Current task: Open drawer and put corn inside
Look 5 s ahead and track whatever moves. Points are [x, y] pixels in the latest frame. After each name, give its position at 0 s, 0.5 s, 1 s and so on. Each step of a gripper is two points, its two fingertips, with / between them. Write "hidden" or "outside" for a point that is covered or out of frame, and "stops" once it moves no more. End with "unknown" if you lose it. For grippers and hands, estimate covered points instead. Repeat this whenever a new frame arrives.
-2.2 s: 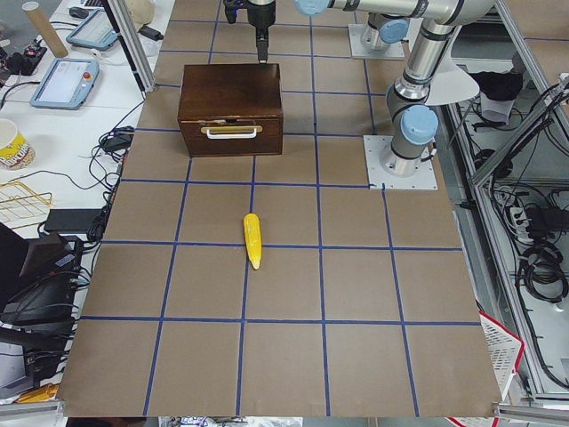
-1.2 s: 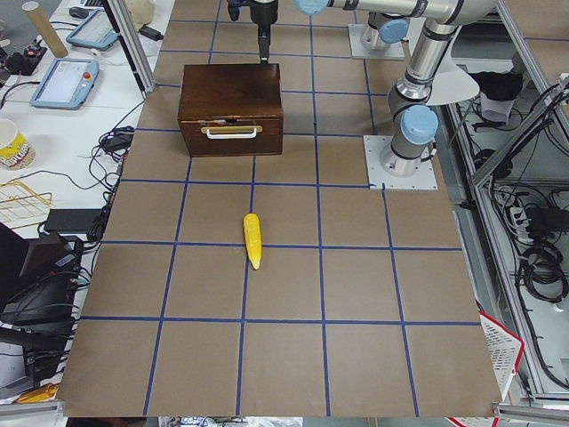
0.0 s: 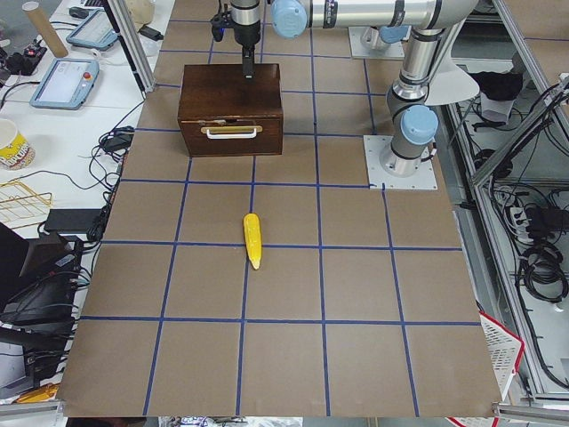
robot's left gripper: [249, 84]/[251, 66] [239, 116]/[240, 96] [233, 139]/[234, 117] [233, 153]/[233, 129] [234, 156]/[233, 133] [234, 156]/[234, 132] [235, 158]/[235, 134] [234, 157]/[233, 134] stops

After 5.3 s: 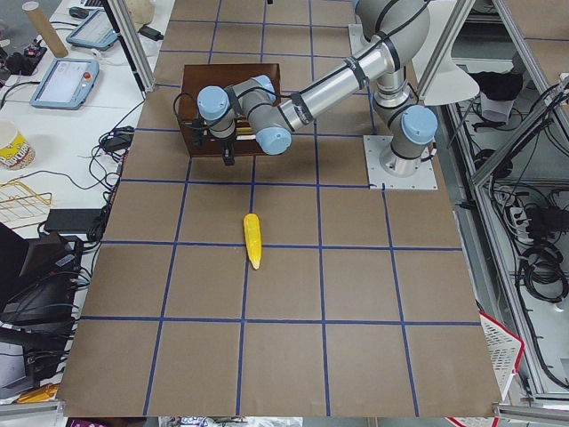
wooden drawer with white handle: [231, 132] [231, 135] [232, 138] [232, 141] [232, 143] stops
robot's left gripper: [232, 162]/[231, 139] [232, 167]/[231, 143] [232, 175]/[231, 151] [233, 181]/[232, 157] [234, 185]/[233, 161] [234, 189]/[234, 165] [233, 191]/[233, 167] [234, 194]/[234, 170] [236, 199]/[241, 175] [241, 214]/[254, 192] [243, 223]/[261, 203]

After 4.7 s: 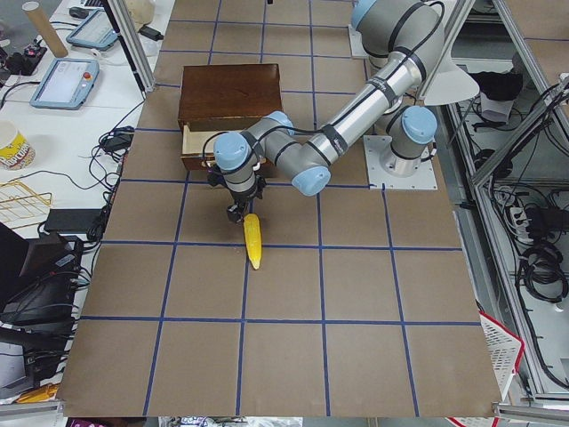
yellow corn cob: [252, 240] [252, 240] [252, 240] [252, 240] [252, 240] [252, 240] [252, 240] [252, 241] [252, 242] [246, 236] [237, 204]
robot's left gripper: [242, 220]/[259, 199] [243, 227]/[264, 209] [246, 241]/[269, 228] [246, 247]/[271, 238] [245, 245]/[270, 237] [244, 243]/[269, 236] [241, 241]/[265, 234] [245, 240]/[257, 237] [248, 241]/[255, 239] [243, 238]/[250, 235] [228, 217]/[234, 213]

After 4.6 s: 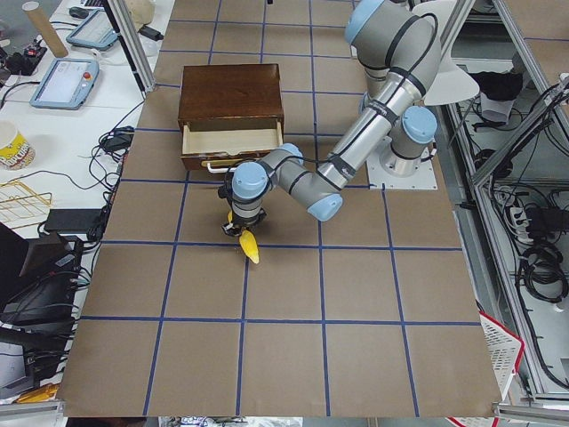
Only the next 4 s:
yellow corn cob: [244, 235] [235, 196] [226, 157] [226, 144] [227, 136] [228, 137] [229, 142] stops
robot's left gripper: [239, 236]/[247, 232] [226, 210]/[232, 205] [220, 163]/[224, 158] [224, 138]/[225, 132] [225, 139]/[224, 133] [226, 140]/[225, 134] [228, 145]/[225, 128] [228, 137]/[225, 116] [238, 101]/[240, 82]

